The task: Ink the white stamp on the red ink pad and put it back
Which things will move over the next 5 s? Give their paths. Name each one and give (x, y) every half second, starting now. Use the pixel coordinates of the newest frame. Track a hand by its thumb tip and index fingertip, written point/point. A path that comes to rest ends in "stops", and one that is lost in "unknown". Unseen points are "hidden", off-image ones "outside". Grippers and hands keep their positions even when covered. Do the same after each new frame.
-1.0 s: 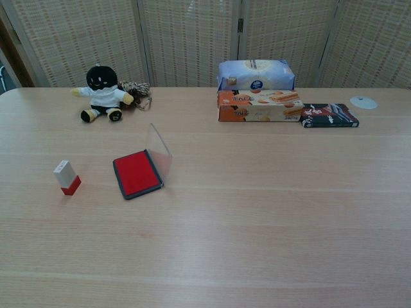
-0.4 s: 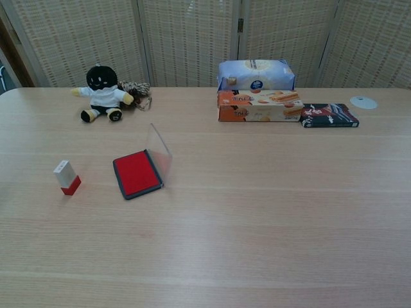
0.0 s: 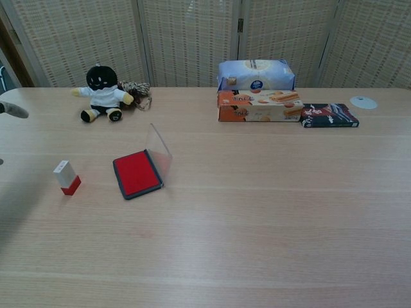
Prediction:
white stamp with red base: (67, 178) (67, 178) (67, 178) (67, 178) (67, 178) (67, 176) (75, 165) (92, 157) (112, 157) (126, 160) (129, 164)
robot hand: (2, 162)/(27, 116) (43, 179)/(62, 146) (56, 184)/(71, 156) (59, 184)/(72, 160) (61, 182)/(69, 164) (61, 179)/(66, 163) (69, 168)/(73, 152) (87, 159)/(91, 144) (108, 159)/(113, 143) (123, 161)/(128, 146) (126, 166)/(132, 150)

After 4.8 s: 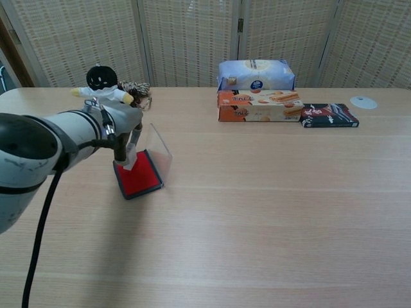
white stamp with red base: (130, 161) (128, 167) (129, 164) (107, 157) (83, 158) (72, 166) (68, 175) (68, 183) (68, 183) (68, 185) (71, 186)
robot hand: (127, 162)/(132, 147) (125, 170)/(131, 154) (127, 167)/(132, 150) (104, 162)/(110, 143) (79, 163)/(83, 144) (68, 171)/(72, 152) (63, 179)/(67, 162) (64, 187)/(67, 169) (63, 187)/(67, 170) (62, 189)/(69, 171) (62, 190)/(77, 159)

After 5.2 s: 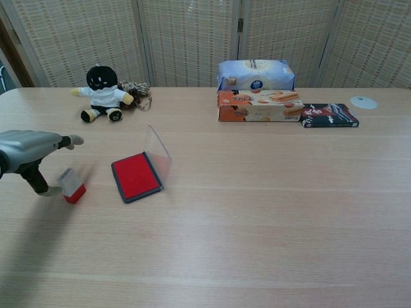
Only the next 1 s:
robot hand: (60, 190)/(82, 142) (19, 164)/(41, 107) outside

